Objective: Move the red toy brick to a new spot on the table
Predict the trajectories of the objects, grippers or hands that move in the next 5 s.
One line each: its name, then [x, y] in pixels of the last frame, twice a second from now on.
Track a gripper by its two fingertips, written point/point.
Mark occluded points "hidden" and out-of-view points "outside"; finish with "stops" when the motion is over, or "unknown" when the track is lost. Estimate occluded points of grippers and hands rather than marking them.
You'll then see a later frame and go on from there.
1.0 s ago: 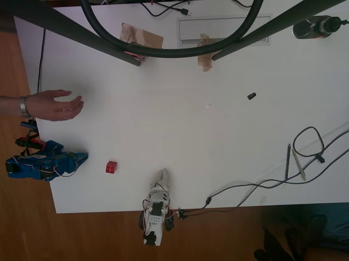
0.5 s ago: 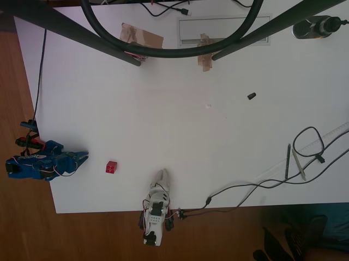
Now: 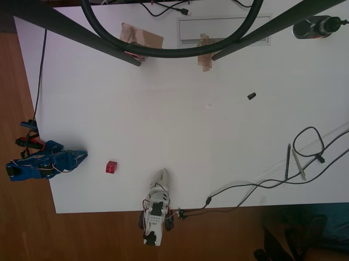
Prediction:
red toy brick: [111, 167] [111, 167] [111, 167] [111, 167] [111, 167] [111, 167] [112, 167] [113, 167] [132, 162] [143, 155] [147, 147]
gripper: [89, 153]/[89, 153] [89, 153]/[89, 153] [89, 154]/[89, 154] [96, 159]/[96, 159] [113, 173]/[115, 164] [115, 178]/[119, 168] [115, 174]/[118, 164] [116, 170]/[119, 164] [137, 166]/[138, 159] [148, 158]/[150, 152] [151, 150]/[153, 145]

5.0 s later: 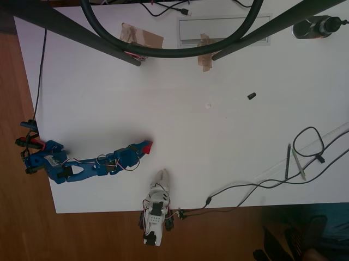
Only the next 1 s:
gripper: [151, 150]/[153, 145] [152, 156]/[155, 151] [147, 161]/[152, 153]

